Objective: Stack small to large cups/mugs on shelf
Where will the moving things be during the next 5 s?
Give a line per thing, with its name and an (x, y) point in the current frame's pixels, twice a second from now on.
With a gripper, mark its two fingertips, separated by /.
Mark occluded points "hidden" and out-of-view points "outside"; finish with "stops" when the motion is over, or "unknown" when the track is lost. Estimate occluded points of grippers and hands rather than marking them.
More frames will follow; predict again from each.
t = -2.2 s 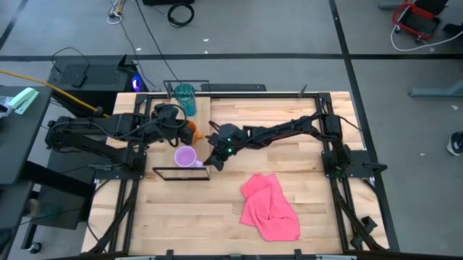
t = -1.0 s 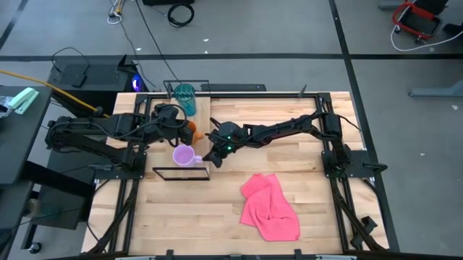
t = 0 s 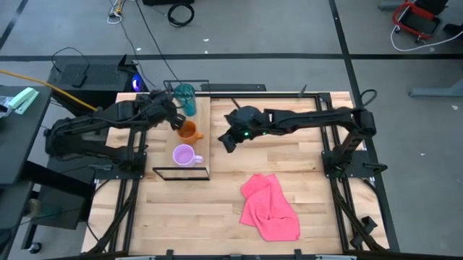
robot's left gripper: (172, 105)/(172, 105) (168, 112)/(169, 113) (168, 116)/(168, 116) (168, 116)/(168, 116) (168, 116)/(169, 116) (169, 115)/(170, 116) (172, 113)/(173, 114) (180, 104)/(181, 104) (181, 90)/(181, 90) (188, 94)/(188, 95) (180, 112)/(179, 113)
robot's right gripper: (217, 140)/(218, 140) (214, 137)/(214, 137) (206, 140)/(206, 140) (203, 136)/(203, 136) (202, 137)/(203, 137) (202, 134)/(202, 134) (203, 138)/(203, 137) (223, 119)/(223, 119) (249, 118)/(249, 117) (274, 118)/(274, 118) (299, 124)/(299, 123)

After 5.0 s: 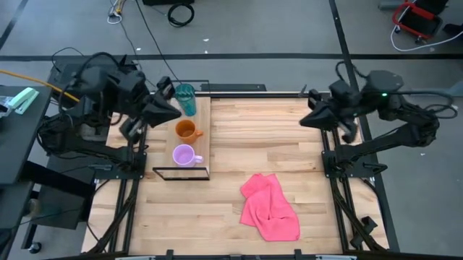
robot's left gripper: (180, 112)/(179, 113) (155, 113)/(154, 114) (124, 120)/(123, 122) (109, 114)/(108, 116) (104, 121)/(103, 123) (106, 127)/(106, 128) (121, 128)/(120, 129) (134, 131)/(133, 132) (147, 134)/(146, 135) (148, 138)/(147, 140) (150, 144)/(149, 145)
robot's right gripper: (299, 124)/(299, 123) (346, 120)/(346, 120) (356, 115)/(355, 115) (386, 109)/(385, 109) (373, 118)/(372, 117) (368, 128)/(367, 128) (358, 131)/(357, 131) (358, 132)/(358, 132) (343, 136)/(342, 136) (340, 134)/(340, 133) (344, 128)/(343, 128)

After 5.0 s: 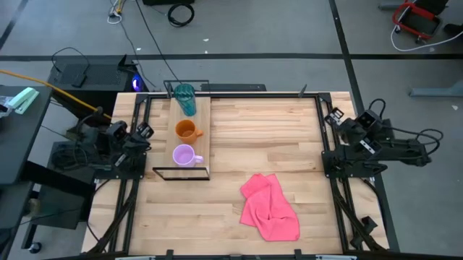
robot's left gripper: (150, 144)/(149, 145) (149, 145)/(148, 146) (147, 144)/(146, 145) (147, 144)/(146, 146) (156, 142)/(155, 143) (164, 146)/(163, 147) (170, 147)/(169, 149) (169, 125)/(170, 126) (160, 104)/(161, 105) (148, 96)/(149, 97) (149, 100)/(150, 100)
robot's right gripper: (344, 128)/(343, 128) (370, 127)/(369, 127) (363, 125)/(362, 125) (359, 132)/(358, 131) (341, 133)/(341, 132) (337, 134)/(336, 133) (325, 137)/(324, 137) (315, 141)/(314, 140) (314, 141)/(314, 141) (311, 142)/(311, 141) (307, 144)/(306, 143)

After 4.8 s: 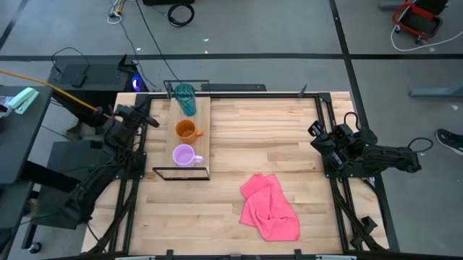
robot's right gripper: (311, 142)/(311, 141) (300, 147)/(299, 147) (293, 145)/(293, 145) (289, 145)/(289, 145) stops

